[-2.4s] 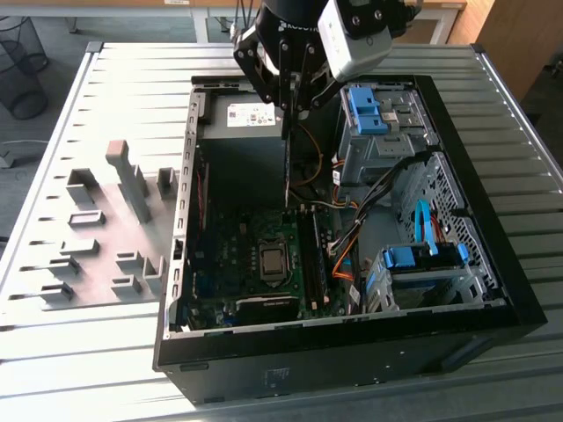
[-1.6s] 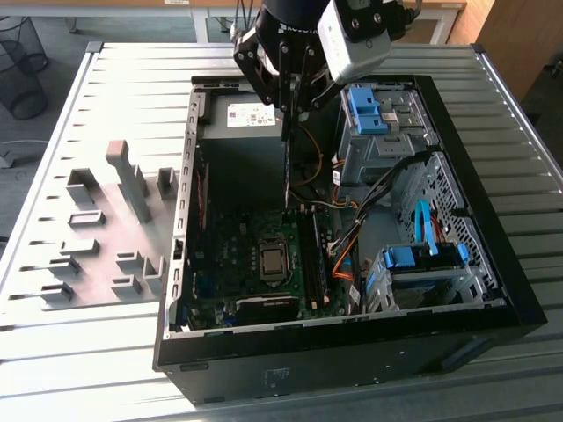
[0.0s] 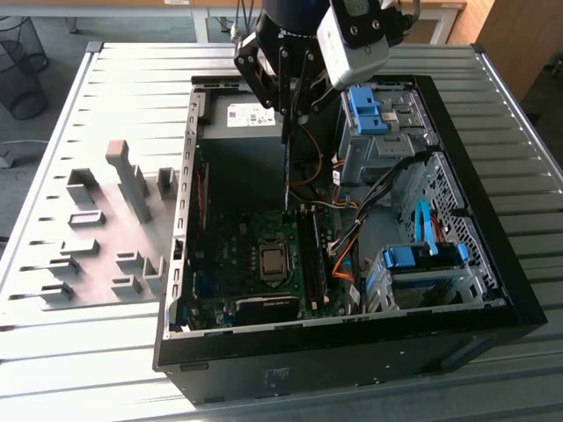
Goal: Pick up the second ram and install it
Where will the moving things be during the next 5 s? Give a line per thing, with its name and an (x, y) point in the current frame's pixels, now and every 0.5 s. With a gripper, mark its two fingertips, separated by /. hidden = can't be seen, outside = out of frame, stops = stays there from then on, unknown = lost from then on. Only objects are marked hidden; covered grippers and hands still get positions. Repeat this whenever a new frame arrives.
RAM module: (288, 163) (288, 163) (288, 164) (288, 165) (288, 166) (288, 167) (288, 168) (288, 170) (288, 172) stops
black robot gripper: (285, 143)/(292, 143) (285, 145)/(292, 145) (285, 146)/(292, 146) (285, 147)/(292, 147) (285, 147)/(292, 147) (285, 148)/(292, 148) (285, 150)/(292, 150) (285, 151)/(292, 151) (284, 153)/(291, 153) stops

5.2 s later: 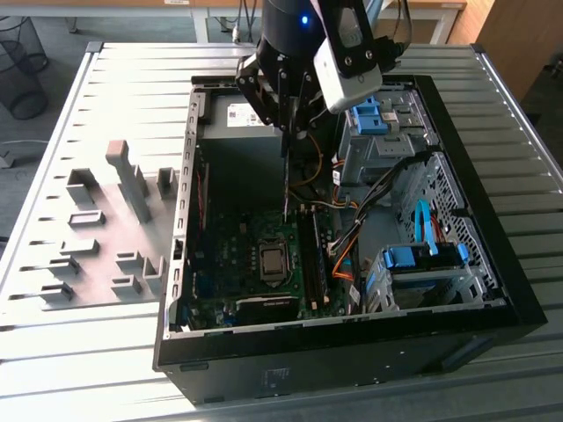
RAM module: (287, 176) (289, 177) (291, 179) (293, 180) (295, 182) (297, 183) (299, 185) (301, 186) (302, 188) stops
black robot gripper: (284, 157)/(291, 157) (286, 159)/(293, 159) (288, 161)/(295, 161) (290, 162)/(297, 162) (292, 164)/(299, 164) (294, 166)/(301, 166) (295, 168)/(302, 168) (297, 170)/(304, 170) stops

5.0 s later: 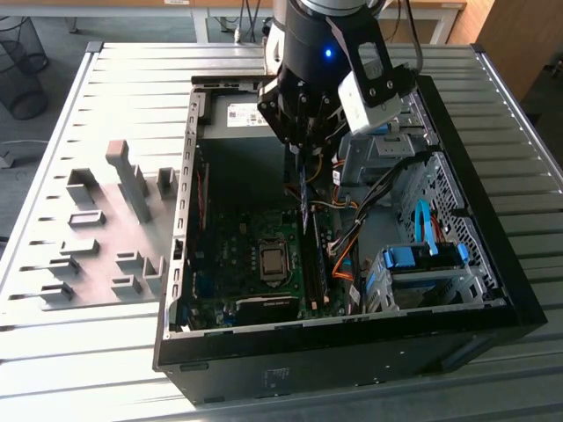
RAM module: (304, 190) (304, 192) (304, 193) (303, 196) (303, 198) (303, 199) (303, 200) (303, 201) (303, 202) (304, 204) (305, 207)
black robot gripper: (299, 173)/(306, 173) (299, 175)/(306, 175) (299, 177)/(306, 177) (299, 179)/(306, 179) (299, 181)/(306, 181) (299, 182)/(306, 182) (298, 183)/(306, 183) (298, 184)/(305, 184) (299, 186)/(306, 186) stops

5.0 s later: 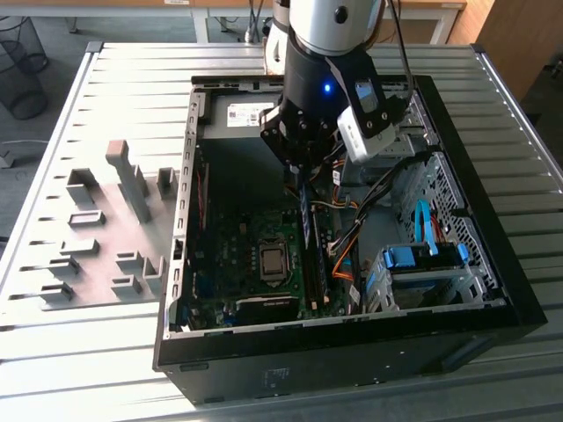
RAM module: (305, 207) (308, 210) (308, 214) (309, 218) (309, 221) (309, 224) (309, 226) stops
black robot gripper: (300, 190)/(307, 190) (303, 194)/(310, 194) (304, 199)/(311, 199) (304, 203)/(311, 203) (304, 207)/(311, 207) (304, 210)/(311, 210) (304, 213)/(311, 213) (304, 213)/(311, 213) (303, 215)/(310, 215) stops

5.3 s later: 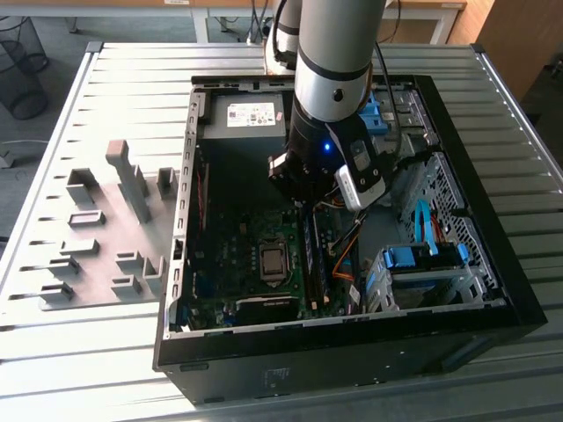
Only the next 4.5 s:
RAM module: (308, 230) (308, 230) (309, 232) (310, 236) (311, 238) (311, 241) stops
black robot gripper: (303, 218)/(310, 218) (303, 218)/(310, 218) (304, 220)/(310, 220) (305, 224)/(311, 224) (306, 227)/(312, 227) (306, 230)/(312, 230) stops

